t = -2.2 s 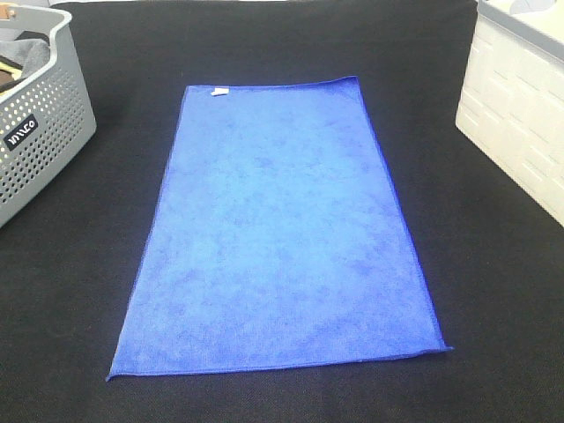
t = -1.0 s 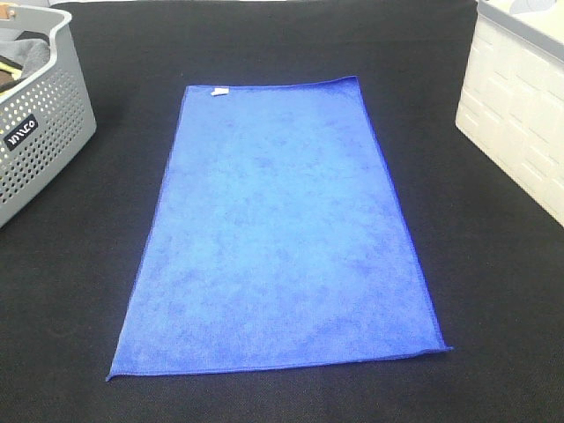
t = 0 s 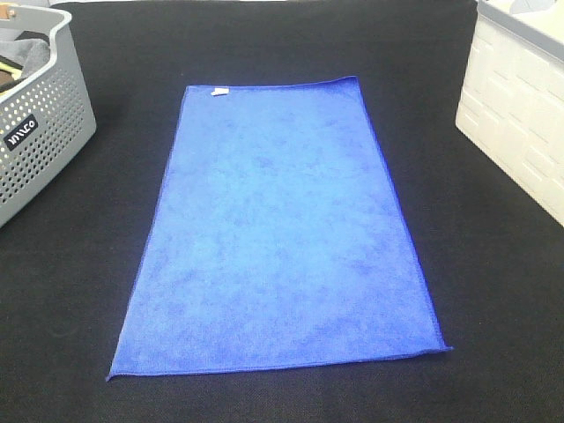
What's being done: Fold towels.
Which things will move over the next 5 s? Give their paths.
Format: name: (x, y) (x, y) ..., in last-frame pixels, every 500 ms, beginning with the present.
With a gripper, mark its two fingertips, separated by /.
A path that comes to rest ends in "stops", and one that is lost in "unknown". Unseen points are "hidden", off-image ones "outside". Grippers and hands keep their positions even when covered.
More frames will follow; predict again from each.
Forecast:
left gripper: outside outside outside outside outside outside outside (134, 311)/(82, 349) (143, 312)/(98, 344) (154, 313)/(118, 338) (163, 316)/(136, 333)
right gripper: outside outside outside outside outside outside outside (421, 273)/(480, 298) (410, 279)/(467, 301) (396, 286)/(451, 305) (385, 293)/(435, 308)

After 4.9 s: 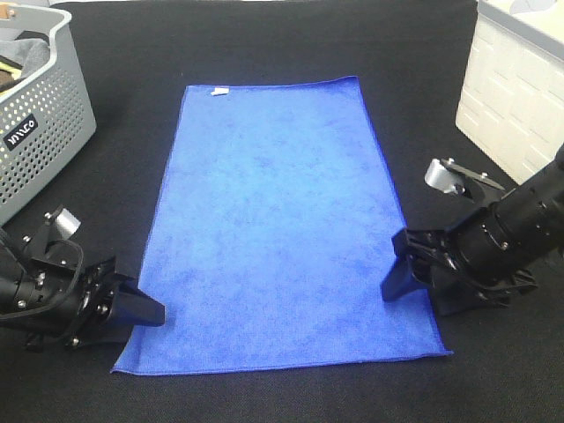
blue towel: (277, 240) (276, 240) (276, 240) (277, 255) (276, 272) (278, 243) (278, 214) (277, 187) (276, 168) stops
left gripper: (164, 315)/(135, 333) (160, 322)/(141, 335) (155, 330)/(147, 337) (140, 359)/(136, 365) (121, 361)/(116, 367) (123, 303)/(119, 309) (130, 240)/(127, 245) (153, 160)/(149, 165) (173, 105)/(166, 110) (185, 116)/(168, 125) (196, 126)/(169, 139)
right gripper: (384, 293)/(437, 308) (388, 294)/(421, 305) (392, 296)/(405, 301) (409, 325)/(414, 329) (420, 348)/(425, 352) (411, 287)/(416, 292) (399, 226)/(404, 230) (377, 160)/(381, 163) (359, 113)/(368, 116) (354, 116)/(378, 120) (348, 118)/(389, 125)

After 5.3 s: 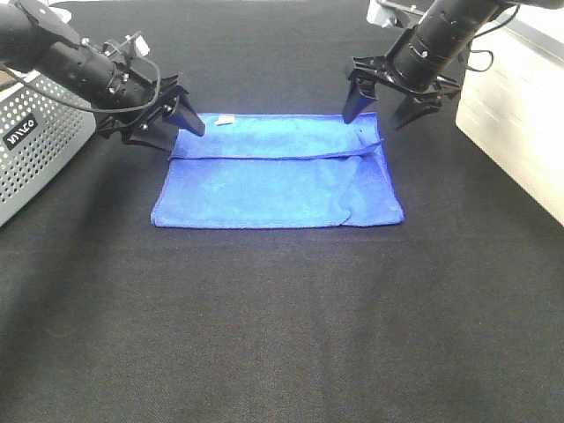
blue towel: (277, 173) (277, 173) (277, 173) (276, 174) (273, 178) (258, 214) (253, 216) (253, 177) (251, 181) stops
left gripper: (203, 132)/(170, 147) (170, 178)/(135, 197) (178, 178)/(140, 200) (196, 194)/(160, 210) (169, 217)/(165, 219) (135, 253)/(130, 255) (136, 225)/(132, 227) (146, 150)/(142, 153) (157, 154)/(153, 156) (182, 149)/(137, 166) (160, 154)/(113, 176)
right gripper: (345, 120)/(395, 127) (378, 179)/(429, 190) (376, 183)/(423, 195) (370, 198)/(403, 208) (384, 210)/(389, 211) (384, 245)/(389, 246) (373, 246)/(377, 247) (373, 160)/(377, 161) (362, 170)/(367, 171) (341, 173)/(391, 187) (359, 173)/(418, 184)

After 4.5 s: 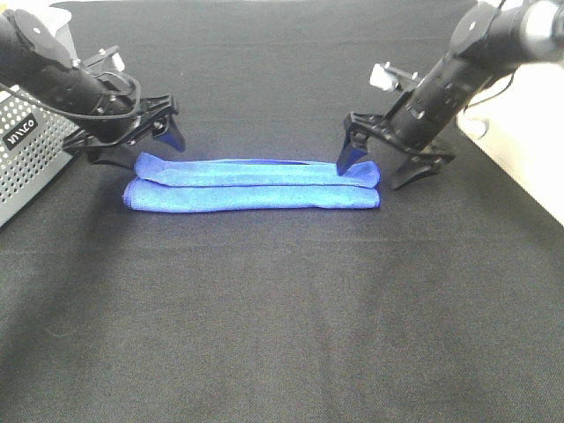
blue towel: (251, 185) (251, 185) (251, 185) (247, 183) (205, 169) (243, 167) (268, 179) (276, 185) stops
left gripper: (183, 148)/(136, 167) (159, 155)/(112, 176) (177, 181)/(130, 193) (156, 178)/(147, 182) (116, 121)/(110, 124) (216, 106)/(209, 109) (318, 144)/(274, 162) (277, 88)/(222, 111) (241, 92)/(183, 115) (211, 87)/(151, 107) (194, 55)/(129, 68)
right gripper: (339, 173)/(393, 188) (360, 173)/(420, 184) (361, 173)/(422, 183) (361, 173)/(422, 183) (361, 173)/(422, 183) (360, 174)/(421, 187) (361, 180)/(424, 193) (327, 123)/(378, 153) (268, 132)/(310, 172) (246, 135)/(286, 178) (301, 115)/(352, 148)

